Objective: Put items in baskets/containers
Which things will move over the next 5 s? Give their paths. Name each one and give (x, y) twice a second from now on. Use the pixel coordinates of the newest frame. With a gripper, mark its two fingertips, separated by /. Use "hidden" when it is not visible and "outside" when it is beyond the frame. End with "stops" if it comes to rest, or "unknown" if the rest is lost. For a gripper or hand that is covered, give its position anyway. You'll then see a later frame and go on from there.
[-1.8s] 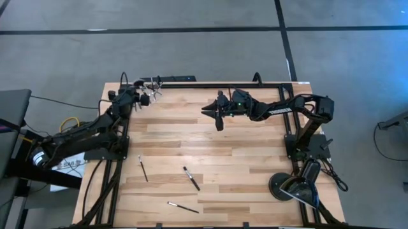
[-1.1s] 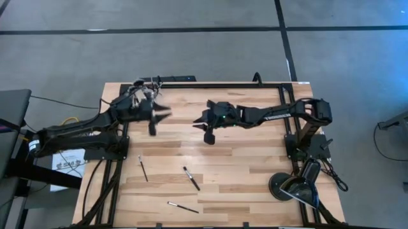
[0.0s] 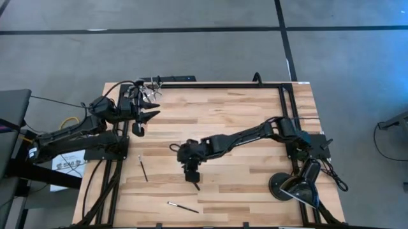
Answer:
thick black makeup brush: (192, 179) (192, 179) (192, 179) (192, 179) (192, 179) (192, 179) (193, 178) (195, 173) (199, 165) (200, 154) (206, 150)
robot's left gripper: (160, 106)/(160, 111) (170, 124)/(170, 128) (171, 142)/(172, 145) (181, 164)/(183, 167) (186, 172)/(184, 176) (189, 170)/(185, 177) (188, 171)/(184, 175) (190, 169)/(189, 170) (193, 158)/(192, 159) (194, 147)/(194, 147) (203, 143)/(203, 143)
robot's right gripper: (183, 168)/(183, 164) (196, 156)/(196, 153) (212, 148)/(212, 145) (219, 142)/(220, 139) (221, 146)/(221, 143) (224, 156)/(225, 153) (225, 158)/(226, 155) (224, 155)/(225, 152) (215, 162)/(215, 159) (206, 155)/(206, 150) (206, 155)/(206, 148)

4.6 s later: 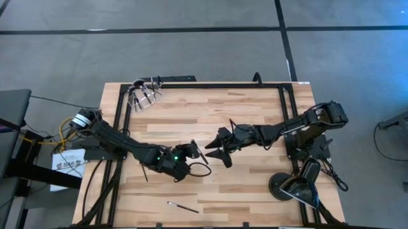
thick black makeup brush: (200, 152) (207, 150) (209, 148) (209, 140) (210, 135) (211, 132) (211, 131) (211, 129) (211, 128) (211, 128) (203, 120)
robot's left gripper: (196, 145)/(196, 145) (205, 143)/(204, 143) (206, 144)/(205, 144) (204, 136)/(204, 139) (204, 131)/(205, 137) (206, 124)/(208, 133) (212, 123)/(214, 133) (213, 123)/(215, 129) (213, 122)/(214, 127) (213, 122)/(214, 124) (212, 122)/(212, 124)
robot's right gripper: (205, 155)/(205, 149) (206, 155)/(206, 149) (206, 153)/(206, 151) (207, 146)/(207, 145) (209, 135)/(209, 133) (209, 135)/(209, 134) (209, 134)/(209, 132) stops

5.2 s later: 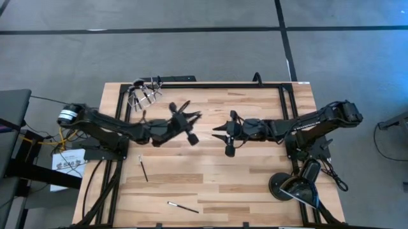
thick black makeup brush: (198, 116) (162, 99) (141, 92) (133, 91) (133, 91) (132, 90) (132, 91) (132, 91) (132, 92) stops
robot's left gripper: (201, 113)/(202, 114) (159, 95)/(160, 95) (142, 93)/(143, 93) (135, 89)/(136, 89) (133, 89)/(134, 89) (132, 89)/(133, 90) (131, 92)/(132, 92) (133, 93)/(134, 94) (136, 96)/(138, 96) (138, 96)/(141, 96) (140, 96)/(144, 97)

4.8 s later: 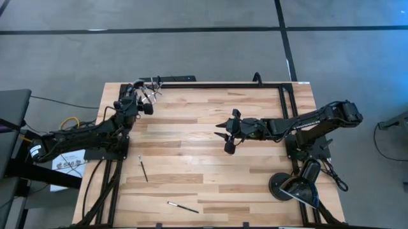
robot's left gripper: (137, 96)/(141, 96) (156, 100)/(159, 103) (169, 124)/(171, 128) (180, 144)/(181, 149) (174, 162)/(176, 166) (149, 158)/(153, 160) (138, 163)/(142, 163) (136, 163)/(140, 163) (140, 166)/(144, 166) (140, 166)/(142, 166) (144, 166)/(144, 166)
robot's right gripper: (214, 133)/(216, 127) (214, 133)/(216, 127) (213, 131)/(214, 125) (212, 131)/(213, 124) (211, 125)/(213, 120) (211, 120)/(213, 115) (215, 130)/(216, 124) (218, 147)/(217, 142) (221, 154)/(220, 149) stops

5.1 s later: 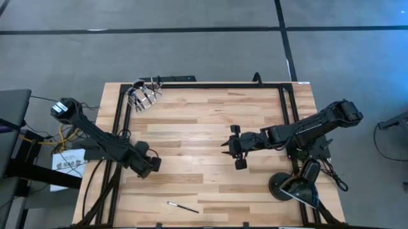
thin black makeup brush: hidden (167, 142) (175, 118) (174, 95) (159, 82) (152, 83) (148, 81) (151, 81) (152, 84) (153, 86) (154, 87)
robot's left gripper: (148, 164)/(149, 164) (168, 140)/(168, 140) (175, 117)/(175, 117) (175, 95)/(175, 95) (162, 83)/(162, 83) (154, 82)/(154, 82) (148, 78)/(148, 78) (152, 79)/(152, 79) (154, 83)/(154, 83) (155, 85)/(157, 85) (156, 83)/(158, 84)
robot's right gripper: (222, 152)/(221, 147) (217, 146)/(217, 141) (218, 145)/(217, 140) (217, 144)/(216, 139) (211, 118)/(211, 113) (205, 119)/(205, 115) (206, 116)/(205, 111) (205, 119)/(205, 114) stops

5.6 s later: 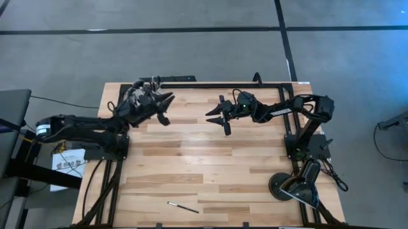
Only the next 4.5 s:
black and silver makeup brush: (183, 207) (183, 207) (183, 207) (183, 207) (183, 207) (183, 207) (184, 203) (185, 202) stops
robot's left gripper: (173, 93)/(174, 96) (187, 119)/(188, 123) (194, 146)/(194, 150) (192, 176)/(192, 180) (182, 206)/(182, 209) (178, 207)/(178, 210) (178, 192)/(178, 195) (180, 193)/(179, 196) stops
robot's right gripper: (206, 120)/(205, 116) (209, 122)/(208, 118) (217, 118)/(216, 113) (221, 121)/(220, 116) (222, 127)/(221, 123) (222, 133)/(220, 128) (222, 136)/(220, 131) stops

